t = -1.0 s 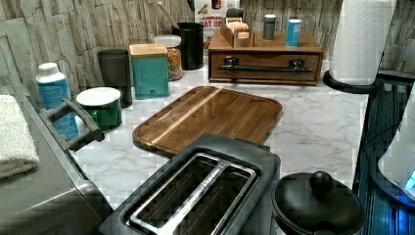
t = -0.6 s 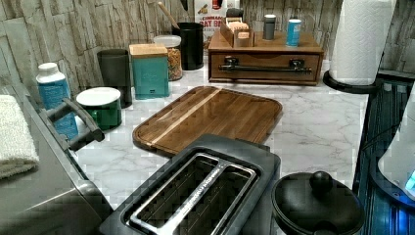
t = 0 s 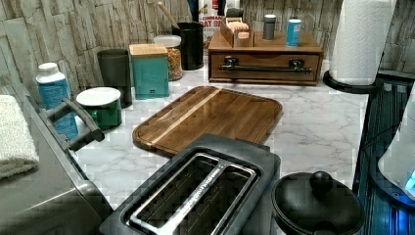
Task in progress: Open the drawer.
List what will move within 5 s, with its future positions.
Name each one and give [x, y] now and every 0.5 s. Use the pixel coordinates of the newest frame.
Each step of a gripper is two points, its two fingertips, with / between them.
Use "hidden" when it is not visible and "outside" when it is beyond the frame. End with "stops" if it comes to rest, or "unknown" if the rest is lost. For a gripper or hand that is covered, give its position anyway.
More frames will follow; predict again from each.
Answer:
wooden drawer with black handle: [264, 60] [264, 60] [264, 60] [264, 60] [264, 60] [264, 60] [264, 60] [265, 63] [266, 69] [268, 78] [268, 78]
black robot gripper: [196, 23]/[220, 17] [220, 41]/[231, 33] [250, 45]/[254, 37] [257, 46]/[261, 38] [257, 55]/[261, 47] [261, 75]/[263, 66] [262, 84]/[264, 75] [264, 88]/[266, 80] [267, 96]/[268, 88] [265, 103]/[266, 95] [248, 92]/[246, 82]

